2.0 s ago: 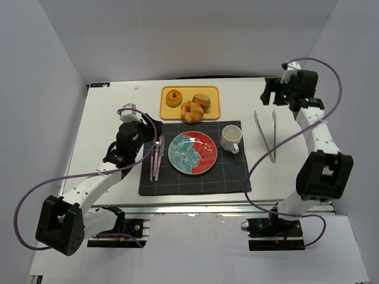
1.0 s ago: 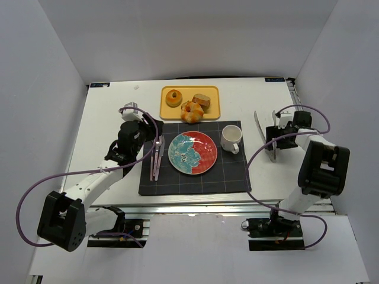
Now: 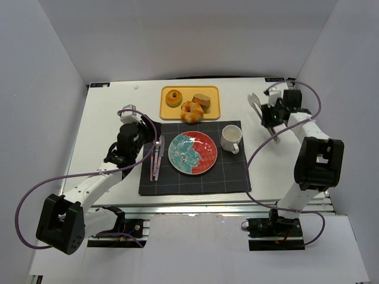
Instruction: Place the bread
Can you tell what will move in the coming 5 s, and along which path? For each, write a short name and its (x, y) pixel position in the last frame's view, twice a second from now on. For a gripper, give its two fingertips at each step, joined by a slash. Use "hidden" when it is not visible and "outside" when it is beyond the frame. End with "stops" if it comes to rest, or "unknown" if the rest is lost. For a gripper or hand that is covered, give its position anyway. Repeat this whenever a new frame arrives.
metal tongs: (264, 117) (233, 96) (224, 101) (225, 103) (225, 104) (224, 104) (220, 118) (213, 142) (214, 144) (216, 137) (217, 113)
bread slice: (201, 101) (201, 101) (201, 101) (201, 101) (201, 100) (200, 98) (194, 113) (185, 140) (187, 143) (188, 149) (188, 149)
robot's right gripper: (262, 124)/(268, 122) (224, 99)/(229, 93) (226, 107)/(229, 99) (227, 108)/(231, 100) (226, 110)/(229, 102) (227, 108)/(227, 107) (229, 107)/(230, 105) (223, 143)/(223, 139) (222, 148)/(222, 139) (221, 150)/(221, 140) (218, 110)/(223, 105)

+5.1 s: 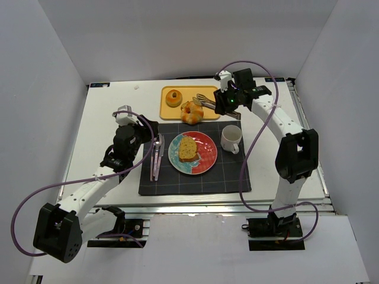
metal tongs: (217, 107) (215, 111) (215, 112) (213, 112) (214, 110) (216, 105) (217, 118) (222, 139) (222, 133) (221, 121) (217, 109)
golden croissant: (192, 112) (192, 112) (192, 112) (192, 112) (192, 110) (190, 106) (187, 121) (193, 145) (194, 143) (197, 140) (197, 140)
robot's right gripper: (216, 111)/(221, 108) (213, 116)/(220, 113) (212, 117)/(219, 115) (211, 116)/(217, 116) (212, 114)/(215, 114) (217, 101)/(219, 101) (219, 130)/(221, 128) (223, 143)/(226, 140) (222, 136)/(227, 131) (221, 127)/(225, 123) (216, 112)/(218, 107)

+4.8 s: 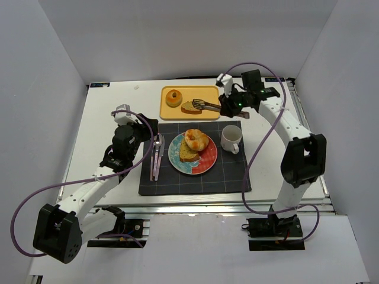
metal tongs: (220, 109) (212, 109) (211, 108) (212, 108) (212, 107) (220, 122) (222, 135) (223, 141) (233, 128) (269, 117) (272, 135)
bread slice: (191, 108) (191, 108) (191, 108) (191, 108) (189, 105) (189, 115) (192, 130) (192, 137) (188, 141) stops
robot's right gripper: (220, 114)/(223, 109) (213, 113)/(216, 108) (213, 113)/(216, 106) (214, 112)/(215, 108) (214, 107)/(214, 105) (224, 126)/(224, 123) (225, 141)/(227, 135) (225, 147)/(227, 137) (238, 120)/(238, 120) (271, 129)/(273, 129) (265, 143)/(277, 144)

